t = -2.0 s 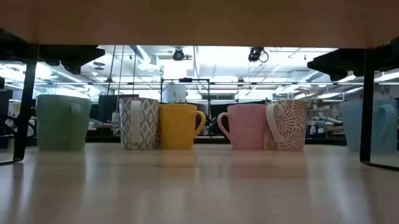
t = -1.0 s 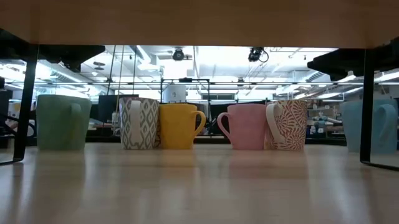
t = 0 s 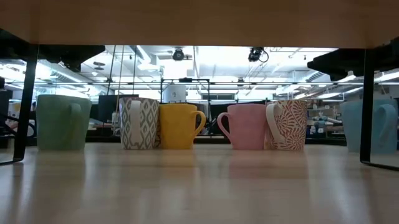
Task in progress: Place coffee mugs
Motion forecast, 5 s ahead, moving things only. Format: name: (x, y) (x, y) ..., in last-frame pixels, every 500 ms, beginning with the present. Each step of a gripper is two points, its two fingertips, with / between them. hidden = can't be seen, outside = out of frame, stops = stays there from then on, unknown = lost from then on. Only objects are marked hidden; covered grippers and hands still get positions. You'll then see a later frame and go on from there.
right gripper: (307, 65)/(314, 60) (307, 64)/(314, 58) (308, 55)/(314, 50) (310, 41)/(317, 34) (317, 36)/(325, 30) (329, 50)/(337, 45) (350, 72)/(360, 70) (360, 88)/(371, 86) (360, 100)/(370, 99) (358, 108)/(368, 109) (357, 117)/(366, 118)

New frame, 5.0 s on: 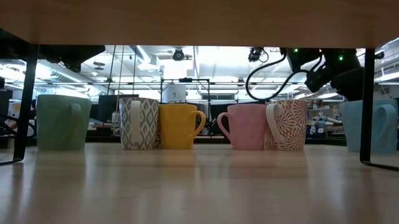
light blue mug: (370, 126) (370, 114) (371, 102) (344, 71) hidden hidden hidden hidden hidden hidden hidden
right gripper: (357, 117)/(366, 118) (357, 105)/(364, 106) (358, 93)/(363, 94) (333, 61)/(337, 62) outside outside outside outside outside outside outside

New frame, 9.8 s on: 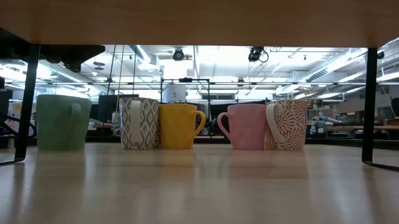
left gripper: (105, 49)/(100, 47) (104, 46)/(99, 44) (103, 43)/(98, 41) (102, 41)/(97, 39) (103, 41)/(98, 39) (105, 44)/(100, 42) stops
right gripper: outside outside outside (239, 52)/(242, 51) (245, 74)/(248, 75) (251, 82)/(254, 85) (246, 84)/(250, 87) (245, 94)/(248, 97) (246, 104)/(249, 107) (249, 110)/(252, 112) (252, 116)/(254, 117)

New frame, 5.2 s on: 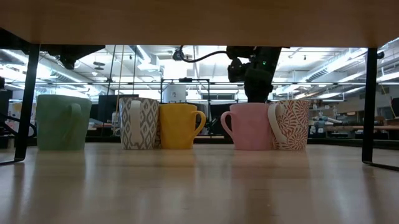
pink mug: (249, 126) (249, 114) (243, 72) hidden hidden hidden hidden hidden hidden hidden hidden
right gripper: (253, 118)/(256, 119) (253, 105)/(256, 107) (247, 64)/(250, 65) outside outside outside outside outside outside outside outside

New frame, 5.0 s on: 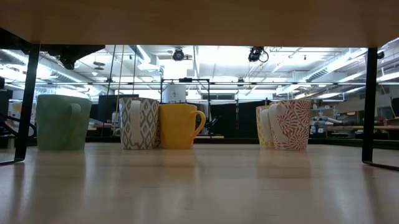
left gripper: (105, 45)/(100, 44) (105, 45)/(100, 44) (105, 45)/(100, 44) (107, 42)/(102, 40) (112, 37)/(107, 34) (127, 39)/(121, 37) (138, 67)/(131, 71) (139, 96)/(130, 100) (134, 112)/(125, 114) (131, 113)/(125, 114) (126, 114)/(123, 114)

